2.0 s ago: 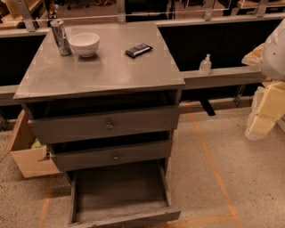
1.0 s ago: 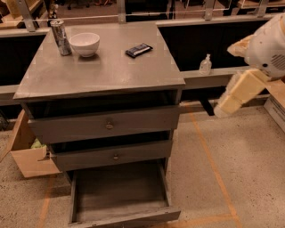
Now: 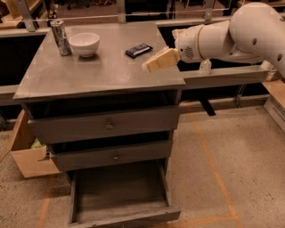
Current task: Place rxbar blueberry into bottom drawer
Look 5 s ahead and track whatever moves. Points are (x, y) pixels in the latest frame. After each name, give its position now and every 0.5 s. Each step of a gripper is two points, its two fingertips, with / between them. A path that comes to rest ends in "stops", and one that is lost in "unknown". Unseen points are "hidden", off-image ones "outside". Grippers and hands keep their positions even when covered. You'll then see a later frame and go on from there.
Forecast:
robot gripper with yellow fingers: (144, 68)/(151, 60) (145, 59)/(151, 52) (144, 57)/(151, 51) (147, 61)/(154, 55) (147, 63)/(154, 57) (144, 62)/(151, 55) (138, 55)/(146, 49) (131, 54)/(139, 47) (128, 53)/(137, 47) (127, 54)/(136, 47) (127, 52)/(138, 45)

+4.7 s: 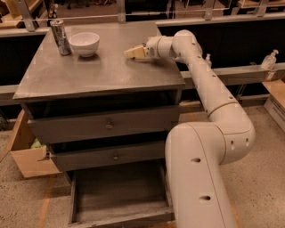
dark blue rxbar blueberry: (139, 50) (138, 48) (137, 46) (136, 46) (135, 45) (134, 46) (130, 50) (130, 51) (121, 55) (106, 66) (94, 102)
robot gripper with yellow fingers: (126, 54)/(135, 47) (128, 51)/(139, 43) (130, 48)/(142, 39) (131, 47)/(140, 37) (131, 47)/(139, 36) (130, 48)/(136, 36) (127, 53)/(133, 41) (126, 53)/(131, 41) (118, 58)/(123, 43) (102, 71)/(108, 51) (88, 111)/(93, 88)

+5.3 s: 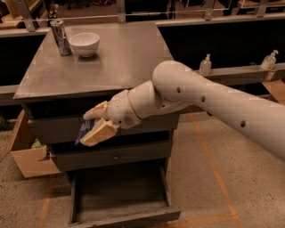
dark blue rxbar blueberry: (88, 131) (88, 139) (87, 153) (90, 160) (90, 163) (90, 170) (92, 183) (96, 190) (101, 193) (105, 197) (110, 199)
robot gripper with yellow fingers: (82, 142)/(85, 117) (82, 149)/(85, 125) (82, 163)/(85, 139) (84, 169)/(87, 147) (85, 172)/(87, 151) (85, 180)/(87, 158) (89, 194)/(90, 172) (93, 200)/(95, 178) (98, 204)/(100, 182) (103, 208)/(105, 186) (108, 209)/(110, 188)

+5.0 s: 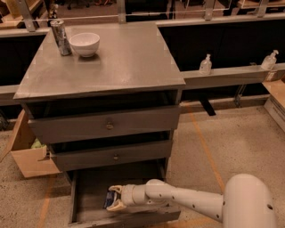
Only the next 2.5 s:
dark blue rxbar blueberry: (110, 199) (115, 197) (115, 196) (114, 196) (116, 199) (117, 202)
robot gripper with yellow fingers: (108, 209)/(110, 188) (112, 206)/(114, 187) (112, 204)/(114, 186) (112, 203)/(116, 184) (115, 206)/(123, 179) (118, 208)/(130, 174)

